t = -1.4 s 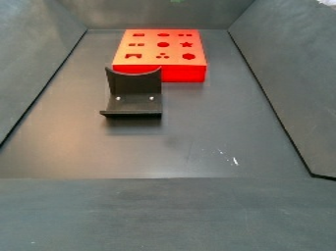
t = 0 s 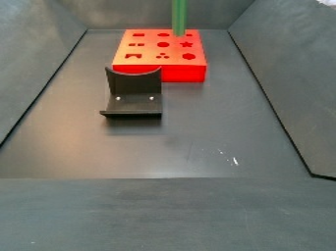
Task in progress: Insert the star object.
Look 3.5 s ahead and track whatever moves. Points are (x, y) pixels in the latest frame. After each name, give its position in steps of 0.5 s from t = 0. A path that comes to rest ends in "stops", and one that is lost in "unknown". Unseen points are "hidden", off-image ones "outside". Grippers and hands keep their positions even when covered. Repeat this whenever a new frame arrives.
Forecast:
green star peg: (179, 16) (182, 17) (186, 19) (189, 21) stops

